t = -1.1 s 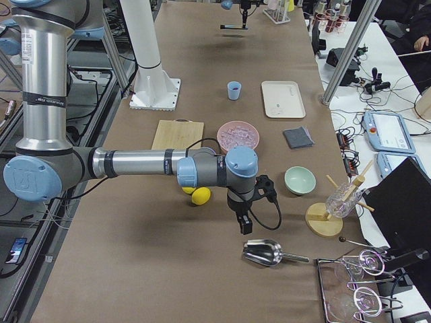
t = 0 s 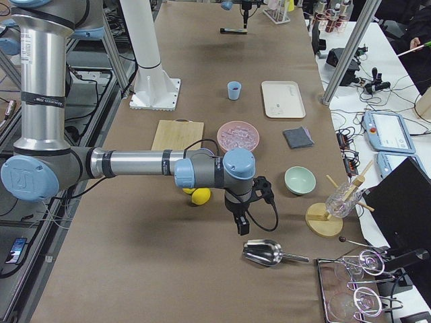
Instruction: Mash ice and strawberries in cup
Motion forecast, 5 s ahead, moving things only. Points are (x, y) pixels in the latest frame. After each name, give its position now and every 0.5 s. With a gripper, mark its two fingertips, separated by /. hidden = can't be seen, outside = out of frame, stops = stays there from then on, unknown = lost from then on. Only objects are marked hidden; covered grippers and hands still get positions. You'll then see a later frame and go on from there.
robot's left gripper: (244, 25)/(243, 28) (248, 20)/(247, 24) (259, 5)/(257, 9) outside outside/(245, 2) outside/(243, 1) outside outside outside stops
robot's right gripper: (232, 209)/(241, 232) (231, 209)/(239, 232) (229, 210)/(237, 233) (229, 210)/(237, 233) (229, 210)/(237, 232) (230, 208)/(237, 231) (225, 212)/(231, 235) stops

